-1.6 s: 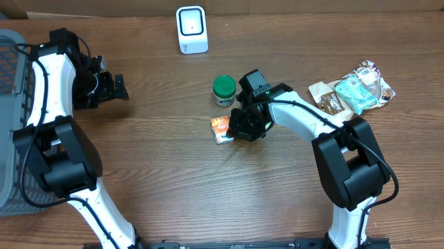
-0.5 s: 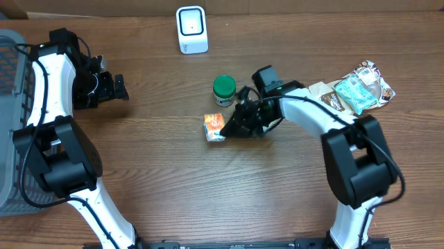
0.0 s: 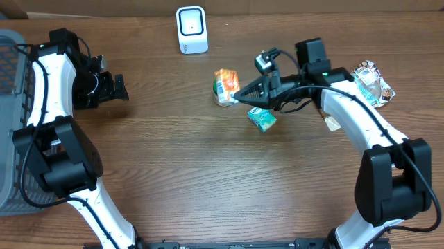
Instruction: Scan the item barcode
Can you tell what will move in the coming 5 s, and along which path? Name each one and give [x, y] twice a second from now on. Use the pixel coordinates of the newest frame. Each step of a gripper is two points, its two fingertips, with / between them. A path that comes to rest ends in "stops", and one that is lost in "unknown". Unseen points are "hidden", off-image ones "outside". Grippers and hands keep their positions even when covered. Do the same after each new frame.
orange tissue pack: [227, 87] [229, 89] [230, 92] [238, 71] hidden [194, 8] [191, 11] [190, 13] [191, 13] [196, 6] [230, 6]
robot's right gripper: [237, 99]/[237, 99] [239, 98]/[239, 98] [238, 97]/[238, 97] [247, 97]/[247, 97] [227, 12]/[227, 12] [208, 9]/[208, 9] [204, 22]/[204, 22] [203, 28]/[203, 28] [203, 22]/[203, 22] [202, 16]/[202, 16] [238, 10]/[238, 10]

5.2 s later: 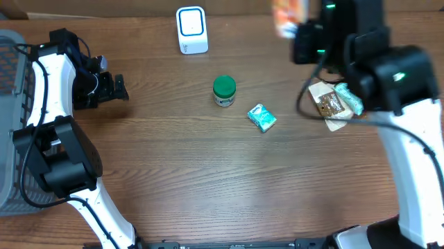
orange tissue pack: [290, 16] [328, 61] [359, 85] [360, 87] [363, 87] hidden [365, 86] stops
teal tissue pack: [262, 118] [262, 118] [262, 118] [262, 118] [262, 118] [262, 118] [262, 118] [261, 119] [255, 120] [242, 102] [226, 72]
robot's right gripper: [299, 34]/[299, 34] [342, 83]/[342, 83] [362, 94]/[365, 97] [353, 91]/[366, 102] [299, 79]/[316, 84] [271, 104]/[285, 106] [264, 118]/[276, 119] [268, 124]/[274, 125] [266, 129]/[266, 129] [240, 103]/[240, 103] [231, 77]/[231, 77]

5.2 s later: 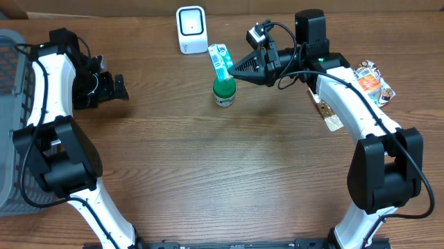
teal tissue pack: [221, 62] [219, 55] [216, 50] hidden [183, 8] [187, 9] [190, 10] [198, 8] [214, 2] hidden [328, 105]
robot's right gripper: [231, 74]/[231, 74] [229, 68]/[229, 68] [225, 51]/[225, 51] outside [192, 7]/[192, 7] [201, 21]/[201, 21] [201, 17]/[201, 17] [200, 13]/[200, 13] [282, 32]/[282, 32] [336, 85]/[336, 85] [335, 110]/[336, 110]

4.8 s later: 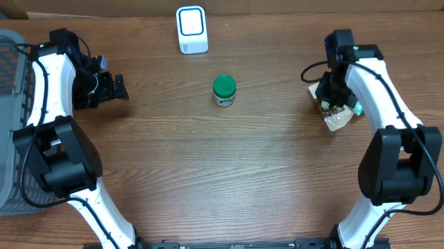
teal tissue pack: [329, 103] [326, 108] [321, 112] stops
robot's right gripper: [334, 104]/[334, 104] [331, 111]/[340, 114] [330, 110]/[348, 116] [284, 82]/[300, 85] [229, 86]/[249, 85] [223, 67]/[255, 56] [208, 70]/[237, 53] [212, 92]/[237, 74] [213, 95]/[235, 80] [215, 93]/[232, 81] [216, 93]/[231, 84]

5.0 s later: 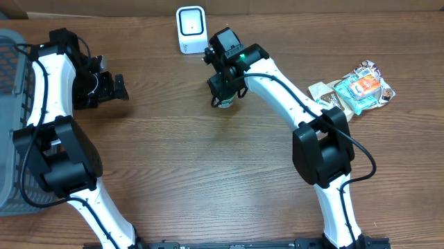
white jar with green lid: [224, 93] [216, 81] [208, 69] [200, 57] [209, 43] hidden [196, 7] [195, 7] [192, 8] [189, 9] [212, 48]
robot's right gripper: [216, 93]/[231, 84] [198, 77]/[211, 70] [206, 53]/[213, 54] [205, 49]/[214, 50] [206, 41]/[224, 32] [199, 16]/outside [195, 16]/outside [195, 17]/[200, 0] [196, 20]/[198, 2] [186, 24]/[193, 7] [200, 40]/[215, 25]

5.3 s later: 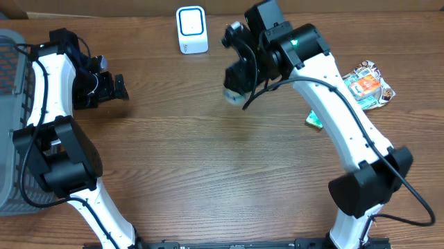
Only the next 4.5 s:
white jar with green lid: [237, 88] [273, 109] [280, 106] [287, 103] [293, 100] stops
robot's left gripper: [98, 106]/[128, 97] [98, 106]/[128, 97] [98, 106]/[128, 97] [98, 106]/[128, 97] [98, 106]/[128, 97] [96, 98]/[126, 90] [97, 101]/[127, 92] [79, 64]/[117, 57] [70, 82]/[112, 73] [71, 79]/[112, 68]
robot's right gripper: [231, 86]/[246, 74] [266, 104]/[282, 97] [285, 97]/[303, 93] [279, 102]/[310, 97] [283, 69]/[319, 67] [268, 73]/[302, 74] [269, 80]/[303, 81] [269, 79]/[303, 80] [275, 67]/[312, 67] [295, 66]/[337, 62]

